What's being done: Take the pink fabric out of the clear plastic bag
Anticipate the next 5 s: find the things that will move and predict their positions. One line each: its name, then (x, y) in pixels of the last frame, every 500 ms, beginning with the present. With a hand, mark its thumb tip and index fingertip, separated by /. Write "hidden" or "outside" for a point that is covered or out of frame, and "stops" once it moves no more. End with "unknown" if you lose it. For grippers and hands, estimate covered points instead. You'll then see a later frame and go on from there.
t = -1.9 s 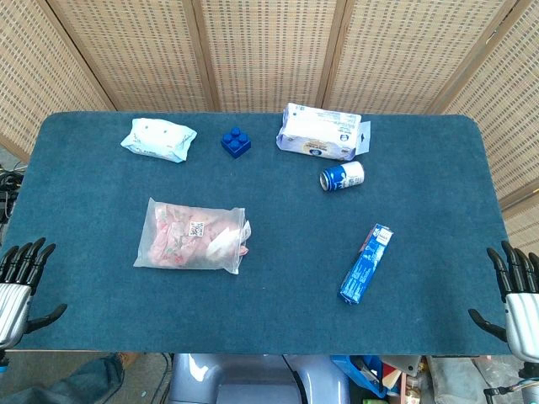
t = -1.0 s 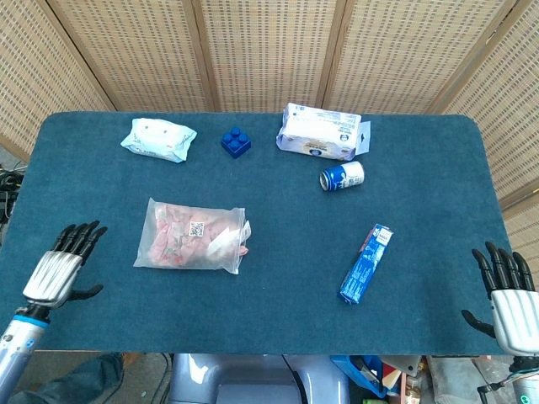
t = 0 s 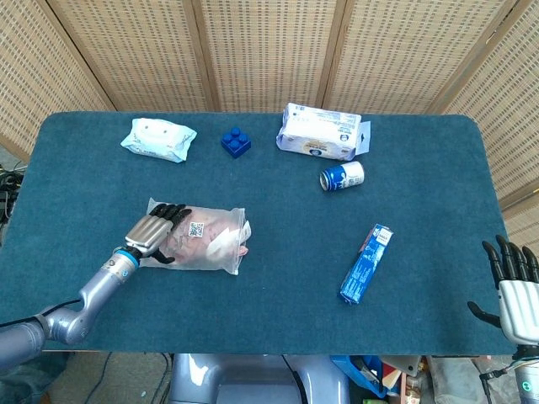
clear plastic bag: (193, 237) (204, 238) (212, 222) (241, 217) (265, 213) (283, 214) (290, 216) (286, 213) stops
pink floral fabric: (196, 237) (206, 240) (217, 224) (247, 220) (271, 217) (287, 218) (294, 220) (289, 217) stops
left robot hand: (174, 259)/(191, 211) (185, 252)/(197, 220) (192, 238)/(200, 206) (218, 234)/(230, 202) (240, 231)/(254, 199) (258, 230)/(272, 199) (264, 232)/(282, 200) (258, 228)/(278, 196) (255, 223)/(277, 189) stops
right robot hand: (468, 302)/(483, 242) (467, 300)/(482, 241) (447, 290)/(456, 228) (401, 264)/(399, 216) (363, 244)/(357, 206) (338, 236)/(333, 201) (326, 235)/(313, 192) (321, 233)/(306, 190) (318, 228)/(302, 190) (316, 226)/(299, 191) (312, 223)/(291, 194)

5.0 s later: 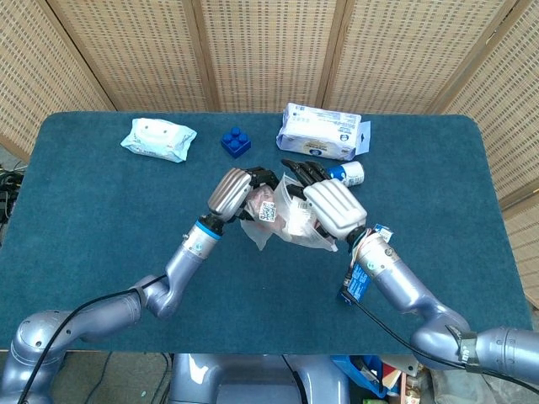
clear plastic bag: (286, 215) (286, 214) (284, 211) (282, 206) (280, 210) (288, 230) (289, 243) (283, 247) (279, 249) (281, 248) (280, 245)
pink floral fabric: (287, 215) (286, 214) (285, 211) (284, 208) (282, 210) (289, 231) (289, 245) (284, 249) (280, 251) (282, 250) (283, 247)
left robot hand: (254, 220)/(278, 187) (253, 220)/(277, 186) (253, 219)/(275, 184) (253, 222)/(280, 177) (248, 224)/(269, 163) (230, 218)/(238, 155) (212, 228)/(225, 170) (220, 235)/(238, 179) (232, 236)/(251, 201) (239, 235)/(251, 220) (234, 228)/(241, 217)
right robot hand: (312, 223)/(291, 194) (310, 221)/(291, 194) (310, 221)/(291, 193) (309, 227)/(292, 195) (310, 230)/(295, 199) (314, 229)/(298, 205) (309, 236)/(291, 213) (302, 241)/(284, 217) (298, 243)/(280, 220) (298, 243)/(280, 220) (302, 240)/(286, 218)

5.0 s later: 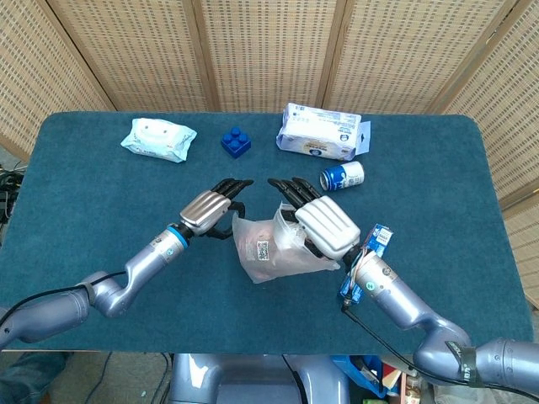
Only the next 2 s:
clear plastic bag: (280, 245) (202, 226) (139, 218) (107, 219) (105, 221)
pink floral fabric: (283, 247) (296, 233) (318, 234) (340, 231) (348, 215)
left robot hand: (234, 228)/(241, 217) (145, 206)/(148, 194) (77, 200)/(82, 188) (43, 214)/(41, 180) (40, 230)/(25, 166)
right robot hand: (302, 240)/(286, 218) (326, 225)/(318, 211) (348, 217)/(344, 208) (377, 226)/(375, 196) (403, 242)/(403, 179)

